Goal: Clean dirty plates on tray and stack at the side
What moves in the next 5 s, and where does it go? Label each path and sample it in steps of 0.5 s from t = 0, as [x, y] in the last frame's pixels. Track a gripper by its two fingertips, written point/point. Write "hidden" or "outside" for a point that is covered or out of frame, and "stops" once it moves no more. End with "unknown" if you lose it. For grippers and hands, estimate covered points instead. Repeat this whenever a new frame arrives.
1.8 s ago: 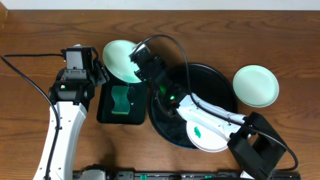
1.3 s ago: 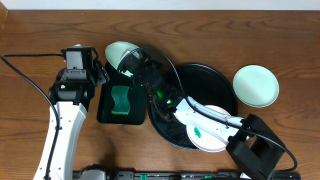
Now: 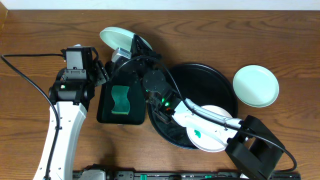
pale green plate: [126, 42] [126, 42] [130, 48] [134, 53] [139, 62] [140, 66] [139, 67] [142, 62] [142, 62] [140, 65] [135, 61]
robot's right gripper: [137, 36]/[137, 36] [138, 36]/[138, 36] [138, 38]/[138, 38] [142, 44]/[142, 44] [146, 51]/[146, 51] [147, 54]/[147, 54] [147, 54]/[147, 54] [148, 51]/[148, 51] [149, 51]/[149, 51] [149, 51]/[149, 51] [150, 53]/[150, 53]

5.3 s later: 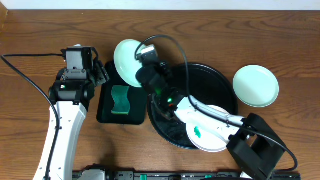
pale green plate: [133, 64] [166, 49] [200, 64] [234, 79] [262, 90] [261, 88] [260, 89] [259, 88] [259, 88] [257, 86] [256, 85]
robot's right gripper: [154, 55]/[154, 55] [195, 47]/[195, 47] [264, 74]/[264, 74] [286, 94]/[286, 94] [282, 102]/[282, 102] [281, 103]/[281, 103] [280, 103]/[280, 104] [273, 98]/[283, 112] [277, 108]/[277, 108] [277, 109]/[277, 109] [269, 102]/[269, 102]

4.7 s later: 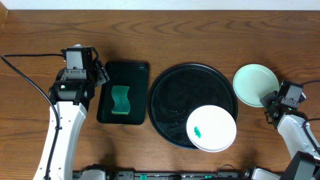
white plate with green stain: [211, 129] [211, 129] [211, 129] [211, 129] [210, 127] [208, 122] [203, 103] [200, 89] [196, 85] stops
robot's right gripper: [273, 102]/[273, 102] [267, 106]/[267, 106] [257, 102]/[268, 111] [229, 118]/[245, 125] [227, 131]/[237, 135] [228, 129]/[228, 129] [220, 109]/[220, 109] [217, 102]/[217, 102] [211, 99]/[211, 99] [211, 95]/[211, 95] [212, 95]/[212, 95]

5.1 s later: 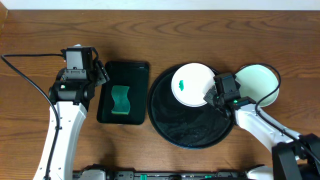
robot's right gripper: [212, 96]/[212, 96] [206, 91]/[219, 99] [228, 77]/[245, 83] [221, 85]/[226, 86] [216, 82]/[220, 82] [218, 82]/[221, 82] [214, 85]/[217, 85] [216, 85]/[216, 85] stops

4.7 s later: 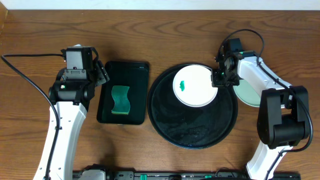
robot's left gripper: [78, 76]/[98, 68] [78, 76]/[98, 68] [78, 76]/[98, 68] [79, 78]/[99, 70] [109, 102]/[119, 99] [114, 98]/[125, 95] [113, 98]/[124, 95] [114, 96]/[125, 94] [113, 98]/[124, 96] [116, 100]/[127, 98] [117, 101]/[127, 99]

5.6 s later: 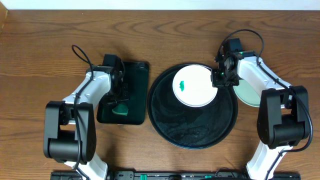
green sponge: [120, 101] [119, 94] [118, 90] [118, 89] [118, 87] [118, 85] [118, 85] [118, 86] [117, 86] [118, 88] [119, 88]
robot's left gripper: [121, 101]/[122, 101] [118, 90]/[120, 90] [118, 89]/[119, 89] [118, 87]/[119, 87] [118, 85]/[119, 85] [118, 84]/[120, 84] [118, 85]/[120, 85] [118, 85]/[120, 85] [116, 87]/[118, 87] [118, 89]/[120, 88] [119, 86]/[120, 86]

